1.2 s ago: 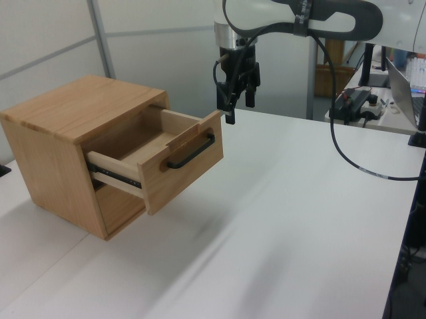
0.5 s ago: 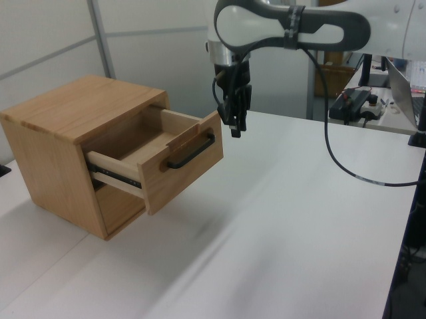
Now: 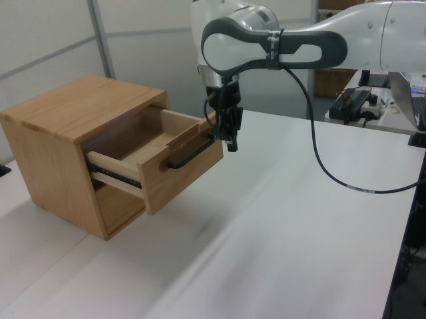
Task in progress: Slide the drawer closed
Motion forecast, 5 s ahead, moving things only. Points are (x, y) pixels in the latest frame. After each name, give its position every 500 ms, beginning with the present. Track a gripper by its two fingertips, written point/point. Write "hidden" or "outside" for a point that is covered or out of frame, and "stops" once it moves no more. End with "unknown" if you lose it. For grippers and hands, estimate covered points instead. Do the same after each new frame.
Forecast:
wooden drawer with black handle: (158, 154) (158, 154) (142, 149) (124, 143) (117, 140) stops
gripper: (232, 152)/(232, 152) (211, 153)/(211, 153) (188, 150)/(188, 150) (154, 149)/(154, 150) (141, 149)/(141, 149) (147, 152)/(147, 152) (176, 142)/(176, 143) (220, 135)/(219, 135) (233, 128)/(225, 136) (237, 120)/(221, 135) (238, 119)/(222, 134)

